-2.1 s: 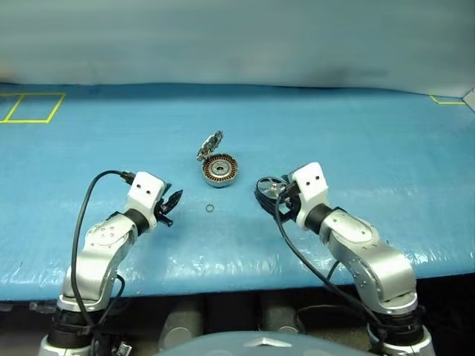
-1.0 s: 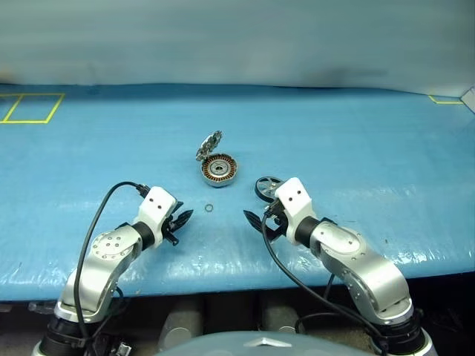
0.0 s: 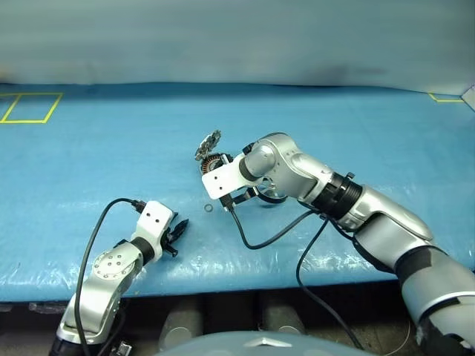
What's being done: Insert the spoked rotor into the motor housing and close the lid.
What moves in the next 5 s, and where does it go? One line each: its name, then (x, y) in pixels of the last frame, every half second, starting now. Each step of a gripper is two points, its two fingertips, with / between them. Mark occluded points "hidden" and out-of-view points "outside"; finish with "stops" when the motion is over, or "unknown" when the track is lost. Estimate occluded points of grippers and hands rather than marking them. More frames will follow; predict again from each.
motor housing with copper coils: (220, 171) (220, 171) (220, 171) (220, 171) (226, 178) (232, 190) (239, 206) (236, 218) stops
round metal motor lid: (209, 145) (210, 145) (210, 145) (210, 145) (227, 151) (239, 163) (245, 180) (238, 190) (230, 191) stops
left gripper: (178, 213)/(189, 219) (182, 211)/(193, 218) (186, 210)/(197, 217) (190, 209)/(202, 217) (189, 205)/(201, 213) (184, 203)/(195, 211) (178, 204)/(190, 212) (179, 206)/(191, 214) (181, 205)/(192, 213) (185, 200)/(195, 208) (196, 194)/(203, 203)
right gripper: (223, 203)/(222, 165) (219, 196)/(220, 162) (218, 191)/(221, 160) (217, 187)/(222, 159) (225, 196)/(228, 165) (231, 209)/(235, 176) (235, 225)/(241, 191) (233, 238)/(240, 201) (236, 244)/(246, 203) (243, 239)/(261, 209) (246, 232)/(271, 212)

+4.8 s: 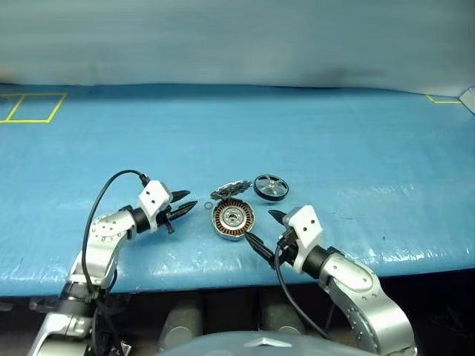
small metal washer: (209, 205) (209, 205) (209, 205) (206, 209) (199, 217) (193, 225) (208, 222) (222, 219) (236, 217) stops
left gripper: (190, 192)/(198, 201) (205, 197)/(209, 205) (206, 193)/(212, 213) (204, 195)/(211, 217) (199, 208)/(204, 223) (194, 220)/(197, 229) (210, 217)/(212, 226) (223, 215)/(226, 222) (236, 214)/(239, 218) (237, 206)/(245, 225) (239, 197)/(252, 233)
right gripper: (244, 232)/(268, 211) (249, 231)/(275, 212) (250, 227)/(277, 209) (252, 226)/(279, 208) (253, 229)/(280, 210) (255, 231)/(281, 211) (254, 234)/(280, 213) stops

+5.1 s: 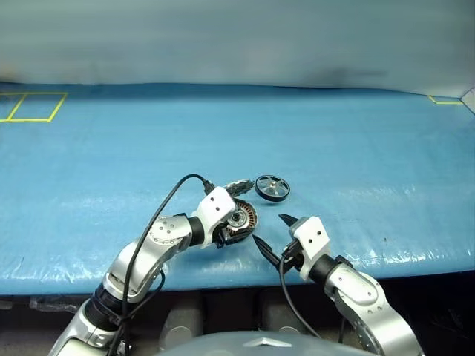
left gripper: (239, 198)/(253, 231) (244, 215)/(245, 219) (212, 221)/(213, 224) (213, 226)/(214, 229) (214, 231)/(215, 234) (217, 235)/(218, 238) (218, 237)/(219, 240) (220, 239)/(221, 242) stops
right gripper: (252, 234)/(278, 214) (258, 225)/(284, 206) (252, 208)/(274, 194) (243, 212)/(257, 202) (234, 215)/(240, 210) (231, 217)/(234, 214) stops

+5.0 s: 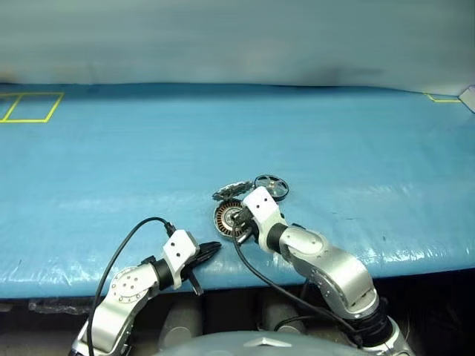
spoked rotor: (272, 188) (272, 188) (272, 188) (273, 189) (274, 191) (273, 191) (274, 188) (307, 182) (271, 211) (243, 218) (239, 215)
left gripper: (220, 243)/(221, 245) (222, 241)/(223, 244) (226, 240)/(228, 243) (224, 242)/(226, 245) (224, 243)/(225, 246) (224, 243)/(226, 246) (225, 243)/(226, 245) (228, 242)/(229, 245) (232, 243)/(234, 246) (229, 237)/(231, 240) (223, 234)/(224, 237)
right gripper: (232, 217)/(235, 214) (284, 209)/(286, 206) (282, 179)/(288, 174) (277, 189)/(279, 176) (277, 195)/(277, 182) (277, 196)/(276, 185) (276, 192)/(276, 186) (309, 187)/(309, 181) (272, 215)/(273, 209) (244, 221)/(245, 215) (240, 218)/(240, 212)

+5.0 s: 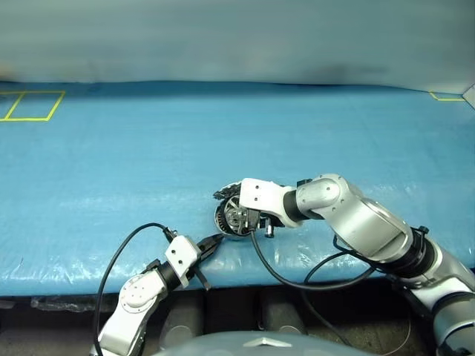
round metal motor lid: (234, 191) (235, 191) (235, 192) (235, 191) (233, 190) (233, 190) (233, 190) (234, 192) (235, 198) (240, 211) (240, 212)
left gripper: (223, 234)/(224, 237) (220, 231)/(221, 234) (220, 233)/(222, 236) (221, 234)/(223, 237) (215, 231)/(216, 234) (204, 221)/(205, 224) (198, 193)/(200, 196) (224, 176)/(225, 179) (243, 189)/(243, 192) (252, 203)/(252, 206) (235, 196)/(237, 199)
right gripper: (240, 218)/(240, 212) (240, 217)/(241, 211) (240, 231)/(242, 205) (250, 231)/(252, 206) (232, 208)/(237, 204) (232, 219)/(235, 216) (236, 225)/(239, 222) (248, 226)/(251, 224) (258, 232)/(261, 230) (267, 237)/(270, 236) (275, 207)/(280, 205)

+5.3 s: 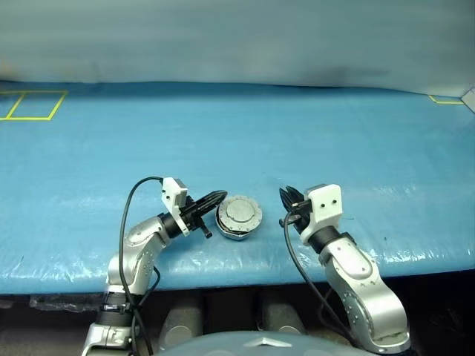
motor housing with copper coils: (237, 219) (236, 219) (236, 219) (234, 218) (231, 214) (229, 211) stops
round metal motor lid: (240, 213) (240, 212) (239, 213) (237, 212) (232, 209) stops
left gripper: (226, 191)/(227, 194) (221, 211)/(223, 213) (224, 227)/(225, 230) (224, 228)/(225, 231) (222, 226)/(224, 229) (215, 219)/(216, 222) (210, 218)/(212, 220) (208, 218)/(210, 221) (207, 220)/(209, 222) (200, 208)/(202, 210) (194, 199)/(197, 201)
right gripper: (280, 188)/(286, 186) (240, 197)/(261, 184) (224, 210)/(251, 193) (224, 216)/(250, 198) (221, 213)/(246, 196) (219, 210)/(243, 194) stops

